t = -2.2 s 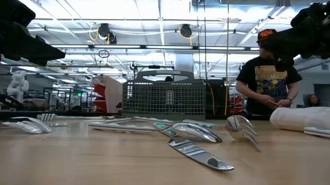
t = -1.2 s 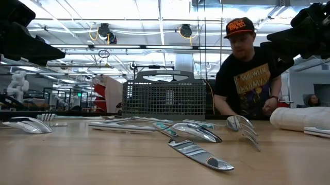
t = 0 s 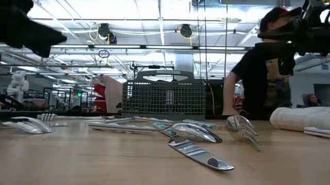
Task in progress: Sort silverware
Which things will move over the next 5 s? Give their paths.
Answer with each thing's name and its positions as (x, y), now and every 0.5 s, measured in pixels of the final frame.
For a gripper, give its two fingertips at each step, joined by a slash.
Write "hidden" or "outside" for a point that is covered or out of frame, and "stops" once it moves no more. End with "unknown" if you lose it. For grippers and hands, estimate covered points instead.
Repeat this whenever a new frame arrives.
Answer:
robot's left gripper: (66, 34)/(61, 30) (73, 4)/outside outside outside (89, 5)/outside (53, 51)/(58, 51) (75, 45)/(76, 40) (47, 49)/(37, 41) (18, 64)/outside (18, 97)/outside (13, 118)/outside
robot's right gripper: (258, 36)/(256, 43) (256, 36)/(255, 43) (258, 31)/(256, 38) (258, 30)/(256, 38) (256, 44)/(255, 51) (256, 46)/(255, 53) (255, 46)/(255, 53) (255, 49)/(254, 57) (254, 50)/(253, 60) stops

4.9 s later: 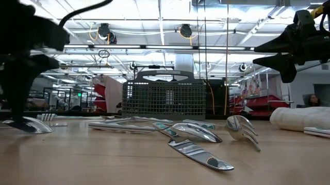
spoon with teal handle: (25, 125) (24, 125) (30, 122) (62, 89) (94, 56) (116, 43) (132, 45) (136, 68) (134, 80) (131, 87) (129, 92)
robot's left gripper: (16, 116)/outside (19, 131)/outside (16, 141)/(14, 142) (41, 125)/(40, 125) (101, 71)/(101, 71) (126, 11)/(126, 11) (137, 23)/(137, 23) (143, 53)/(143, 53) (130, 66)/(131, 65) (132, 65)/(137, 62) (129, 55)/(133, 52)

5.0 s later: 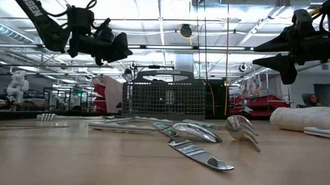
fork with teal handle: (49, 117) (49, 117) (49, 117) (49, 117) (49, 117) (49, 117) (49, 117) (47, 116) hidden hidden (141, 8)
robot's left gripper: (129, 55)/(133, 52) (104, 59)/(110, 56) (60, 79)/(71, 79) (49, 96)/(61, 98) (47, 106)/(59, 107) (45, 115)/(58, 116) (45, 121)/(49, 121) (62, 115)/(62, 115) (98, 84)/(99, 83) outside (152, 8)/(152, 7)

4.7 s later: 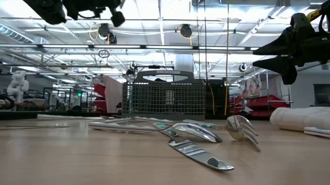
fork with teal handle: (122, 3) (154, 11) (139, 20) (149, 26) (158, 32) (168, 38) (166, 49) (165, 59) (167, 61) (169, 63) (169, 69)
robot's left gripper: outside (155, 15)/(155, 14) (134, 23)/(134, 23) (144, 35)/(144, 35) (155, 27)/(155, 28) (168, 35)/(167, 35) (169, 42)/(168, 42) (164, 51)/(163, 51) (168, 55)/(168, 55) (168, 56)/(168, 56) (168, 65)/(167, 66)

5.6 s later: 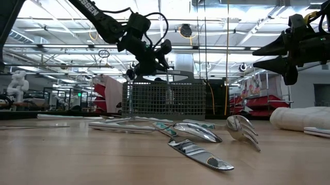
fork with teal handle: (168, 80) (168, 86) (169, 92) (169, 95) stops
fork with teal handle: (320, 133) (320, 133) (320, 133) (320, 133) (320, 133) (320, 133) (320, 133) (320, 133) (282, 99) (246, 69) (218, 52)
robot's left gripper: (169, 67)/(166, 70) (171, 62)/(168, 65) outside outside outside outside outside outside outside outside outside
robot's right gripper: (252, 54)/(253, 64) (252, 54)/(253, 65) (256, 25)/(253, 39) outside/(240, 10) (250, 52)/(255, 65) outside outside outside outside (248, 63)/(248, 63) (218, 58)/(218, 58)

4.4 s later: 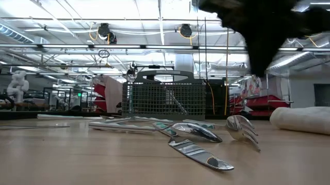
fork with teal handle: (253, 72) (218, 53) (218, 46) (209, 35) (200, 45) (191, 54) (182, 63) (185, 72) (185, 82) (184, 90) (184, 90)
robot's right gripper: (254, 75)/(254, 75) (219, 57)/(219, 57) (215, 49)/(215, 49) (211, 36)/(211, 36) (212, 44)/(212, 44) (196, 53)/(196, 53) (185, 61)/(185, 61) (188, 70)/(188, 70) (191, 72)/(188, 71) (191, 71)/(186, 68) (186, 44)/(187, 39)

